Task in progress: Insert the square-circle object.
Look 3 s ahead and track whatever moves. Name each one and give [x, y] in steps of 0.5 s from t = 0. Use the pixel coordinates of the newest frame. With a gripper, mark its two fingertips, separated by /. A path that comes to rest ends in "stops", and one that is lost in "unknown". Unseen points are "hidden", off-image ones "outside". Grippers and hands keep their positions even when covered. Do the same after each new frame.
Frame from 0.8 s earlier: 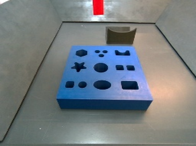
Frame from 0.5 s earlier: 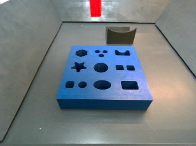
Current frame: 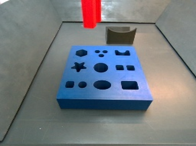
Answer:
red square-circle peg: [91, 8] [89, 17] [89, 32] [87, 58] [81, 66] [72, 69] [70, 77]
gripper: outside [99, 3]/[83, 1] [95, 31]/[85, 24] [90, 58]/[86, 48] [80, 69]/[82, 58] [65, 72]/[69, 60] [66, 80]/[69, 69]

